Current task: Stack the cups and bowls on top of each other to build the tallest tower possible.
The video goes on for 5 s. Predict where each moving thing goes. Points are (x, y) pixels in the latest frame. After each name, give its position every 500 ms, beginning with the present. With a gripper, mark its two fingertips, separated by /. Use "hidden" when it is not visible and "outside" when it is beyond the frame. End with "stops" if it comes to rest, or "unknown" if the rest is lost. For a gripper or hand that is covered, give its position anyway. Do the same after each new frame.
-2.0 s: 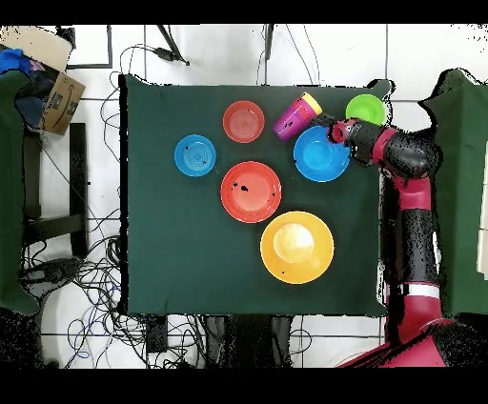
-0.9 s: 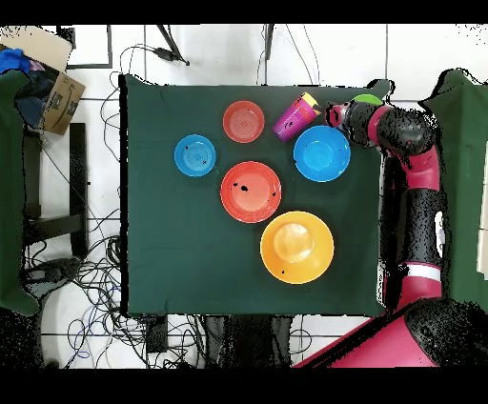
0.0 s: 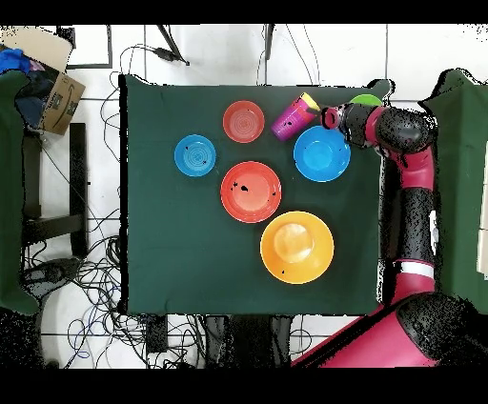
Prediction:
nested purple, pink and yellow cups: (296, 117) (295, 117) (293, 117) (291, 118) (286, 121) (279, 125) (276, 125) (280, 114) (280, 111) (280, 107) (286, 106)
small red bowl: (243, 121) (243, 121) (243, 121) (243, 121) (240, 119) (234, 116) stops
gripper: (309, 107)/(319, 104) (308, 108)/(317, 105) (303, 110)/(312, 108) (299, 112)/(308, 110) (284, 123)/(291, 121) (266, 133)/(273, 130) (264, 131)/(272, 127) (272, 115)/(282, 111) (276, 106)/(283, 103) (277, 102)/(279, 101) (281, 101)/(284, 101)

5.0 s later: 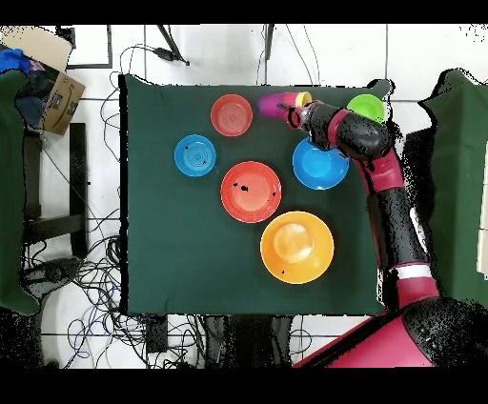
nested purple, pink and yellow cups: (286, 106) (300, 100) (304, 108) (303, 115) (299, 120) (295, 124) (287, 133) (285, 146) (286, 151) (284, 150) (283, 144)
gripper: (281, 101)/(284, 101) (293, 98)/(296, 97) (295, 111)/(297, 110) (293, 122)/(295, 122) (290, 125)/(292, 125) (285, 128)/(287, 128) (277, 137)/(279, 136) (274, 149)/(276, 149) (276, 156)/(278, 156) (275, 153)/(277, 153) (274, 139)/(276, 139)

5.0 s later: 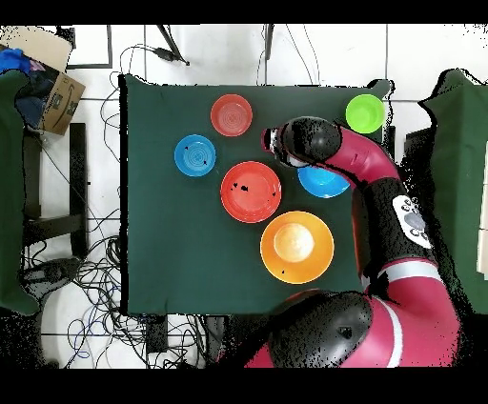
gripper: (274, 139)/(276, 139) (278, 129)/(280, 129) (280, 130)/(282, 130) (279, 130)/(281, 131) (279, 132)/(280, 132) (277, 130)/(279, 131) (276, 131)/(278, 131) (273, 131)/(279, 132) (272, 128)/(286, 131) (276, 130)/(290, 134) (274, 133)/(288, 136)

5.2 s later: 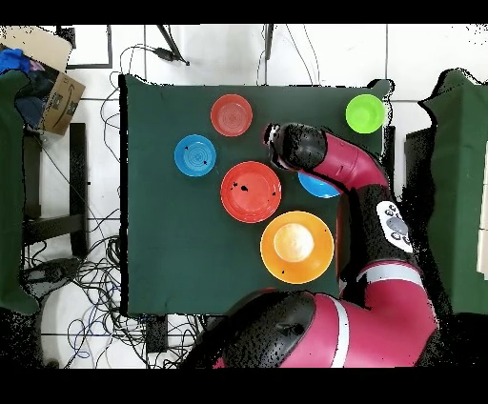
gripper: (274, 132)/(288, 136) (271, 129)/(285, 133) (268, 129)/(281, 134) (260, 132)/(274, 136) (259, 133)/(273, 137) (264, 131)/(278, 135) (268, 125)/(283, 130) (266, 123)/(281, 129) (285, 120)/(301, 127) (334, 105)/(349, 112) (359, 112)/(373, 120)

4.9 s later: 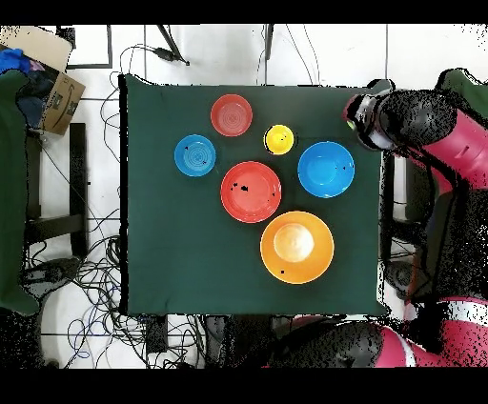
small green bowl: (365, 114) (365, 114) (365, 114) (365, 114) (365, 114) (365, 114) (361, 116) (354, 119) (360, 119) (366, 121) (370, 121)
gripper: (356, 110)/(371, 118) (353, 114)/(366, 121) (334, 117)/(346, 124) (326, 121)/(338, 126) (332, 121)/(345, 126) (339, 115)/(352, 120) (330, 115)/(342, 120) (328, 118)/(341, 122) (337, 120)/(350, 124) (341, 121)/(354, 125) (352, 117)/(353, 117)

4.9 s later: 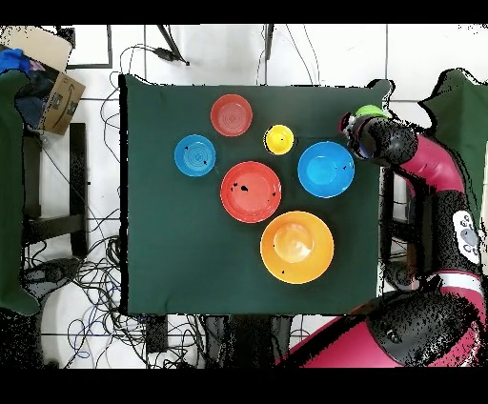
small green bowl: (369, 122) (374, 117) (371, 119) (364, 124) (362, 125) (361, 127) (364, 127) (360, 128) (351, 130) stops
gripper: (351, 117)/(352, 118) (355, 115)/(355, 115) (353, 116)/(353, 116) (346, 120)/(346, 120) (346, 122)/(346, 122) (346, 125)/(346, 125) (352, 123)/(352, 123) (348, 121)/(348, 121) (336, 122)/(336, 122) (340, 122)/(340, 122) (333, 123)/(333, 123)

